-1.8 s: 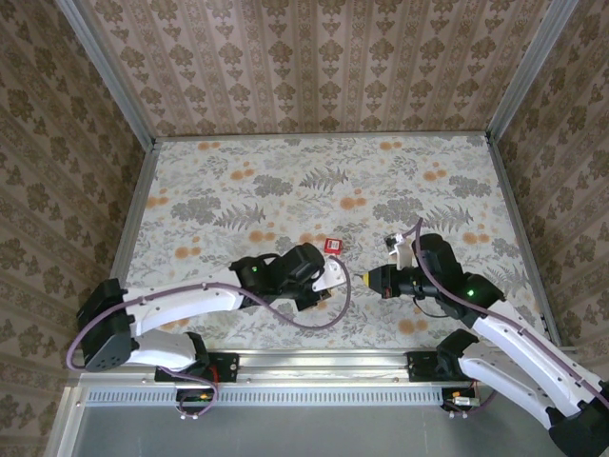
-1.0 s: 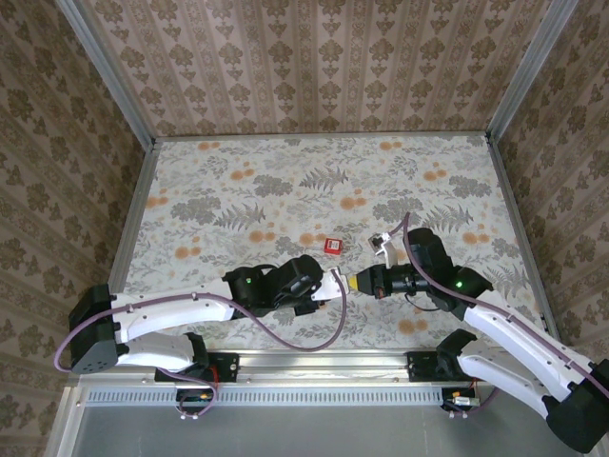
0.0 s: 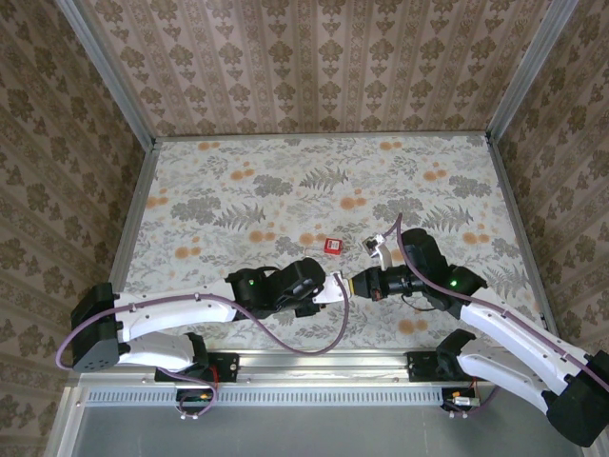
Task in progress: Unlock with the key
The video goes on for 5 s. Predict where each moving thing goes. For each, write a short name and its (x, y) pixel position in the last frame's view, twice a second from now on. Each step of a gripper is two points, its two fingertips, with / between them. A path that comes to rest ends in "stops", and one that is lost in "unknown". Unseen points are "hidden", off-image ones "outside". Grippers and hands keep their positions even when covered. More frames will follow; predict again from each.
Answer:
robot's left gripper: (326, 283)/(328, 291) (326, 283)/(328, 291) (327, 283)/(328, 291) (327, 284)/(328, 292) (326, 285)/(328, 293) (326, 288)/(328, 296) (327, 291)/(328, 299) (326, 293)/(326, 300) (323, 294)/(324, 302) stops
robot's right gripper: (346, 286)/(347, 286) (346, 288)/(346, 288) (345, 289)/(345, 289) (345, 289)/(345, 289) (345, 291)/(345, 290) (343, 292)/(344, 292) (343, 294)/(343, 294) (339, 296)/(339, 296) (336, 297)/(337, 297) (334, 295)/(334, 295) (331, 296)/(332, 295)

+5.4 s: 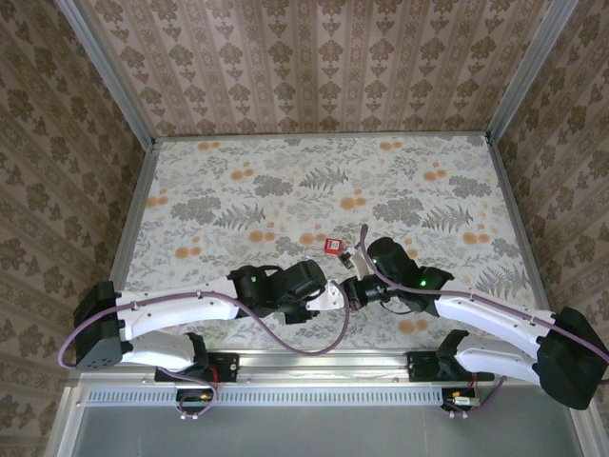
robot's left gripper: (317, 296)/(318, 304) (319, 297)/(320, 304) (320, 296)/(320, 304) (325, 294)/(326, 302) (328, 290)/(329, 297) (338, 282)/(340, 289) (345, 279)/(347, 286) stops
robot's right gripper: (328, 299)/(328, 298) (329, 298)/(329, 298) (329, 299)/(329, 299) (333, 296)/(334, 296) (335, 291)/(337, 291) (340, 284)/(345, 283) (343, 277)/(352, 274) (350, 272)/(360, 270) (358, 270)/(360, 270) stops

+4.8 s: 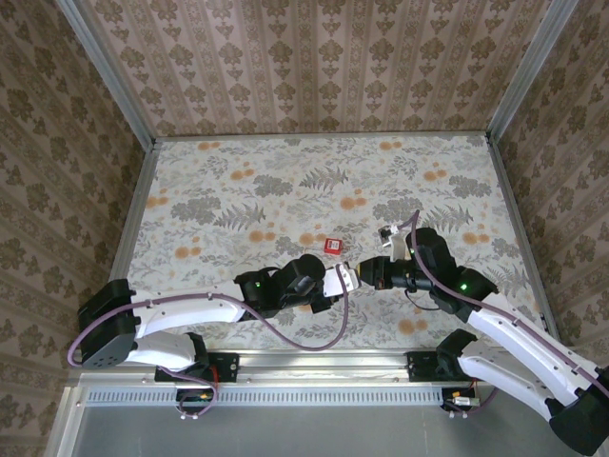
brass padlock: (356, 269) (356, 269) (355, 269) (355, 269) (353, 268) hidden hidden hidden (357, 257) (354, 261) hidden
robot's right gripper: (356, 269)/(358, 269) (355, 269)/(358, 269) (354, 270)/(356, 270) (354, 270)/(355, 270) (351, 269)/(352, 269) (350, 267)/(350, 267) (346, 266)/(346, 266) (347, 267)/(347, 267) (358, 253)/(364, 253) (353, 269)/(358, 269) (349, 268)/(351, 268)

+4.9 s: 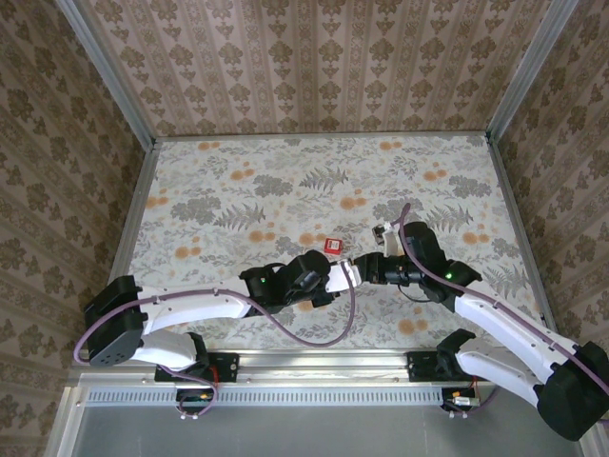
robot's left gripper: (342, 271)/(345, 278) (339, 272)/(341, 279) (336, 267)/(337, 273) (334, 261)/(334, 267) (341, 260)/(342, 266) (337, 265)/(339, 272) (340, 272)/(341, 279) (342, 274)/(343, 281) (342, 270)/(344, 285) (335, 258)/(341, 279) (326, 259)/(332, 276)
robot's right gripper: (349, 268)/(352, 268) (348, 270)/(348, 270) (345, 267)/(346, 267) (343, 262)/(343, 262) (356, 254)/(362, 259) (358, 266)/(367, 267) (344, 276)/(353, 276) (342, 276)/(347, 276) (344, 276)/(346, 276) (351, 271)/(352, 271) (350, 263)/(351, 264)

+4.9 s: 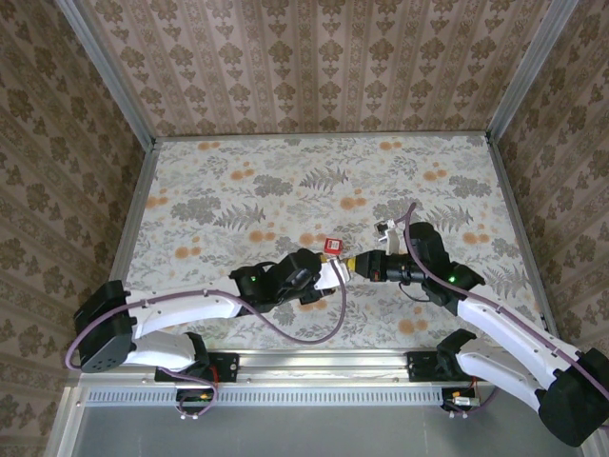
brass padlock: (348, 263) (349, 263) (350, 263) (356, 256) (356, 246) (357, 229) (361, 216) (362, 216) (362, 221) (362, 226) (363, 227)
robot's left gripper: (325, 262)/(331, 280) (328, 259)/(332, 270) (330, 264)/(331, 265) (335, 257)/(335, 258) (329, 231)/(337, 245) (317, 227)/(328, 243) (311, 227)/(322, 242) (307, 227)/(318, 241) (304, 227)/(315, 241) (306, 229)/(317, 243) (306, 230)/(318, 245)
robot's right gripper: (350, 263)/(351, 263) (349, 264)/(350, 264) (349, 265)/(350, 265) (353, 260)/(354, 260) (359, 246)/(360, 246) (364, 228)/(364, 229) (367, 215)/(368, 215) (367, 213)/(368, 213) (367, 220)/(368, 221) (367, 229)/(368, 229) (366, 231)/(369, 232)

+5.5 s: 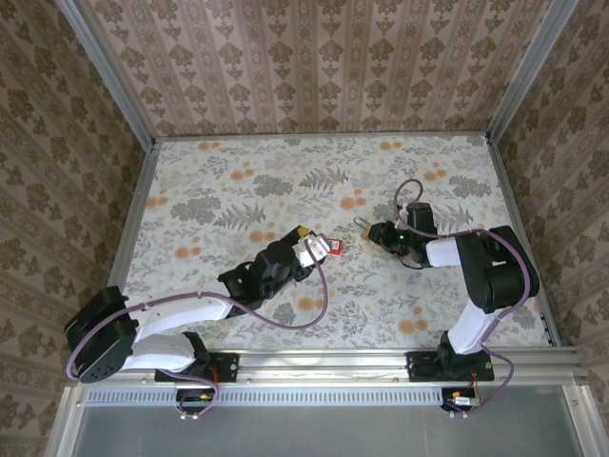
robot's left gripper: (307, 231)/(320, 246) (301, 228)/(316, 245) (266, 221)/(299, 244) (215, 223)/(253, 234) (171, 232)/(208, 232) (183, 227)/(218, 229) (186, 216)/(219, 218) (179, 215)/(212, 214) stops
robot's right gripper: (369, 233)/(374, 236) (380, 233)/(391, 240) (390, 195)/(418, 202) (399, 208)/(433, 210) (390, 223)/(423, 214) (398, 214)/(432, 208) (405, 209)/(438, 208) stops

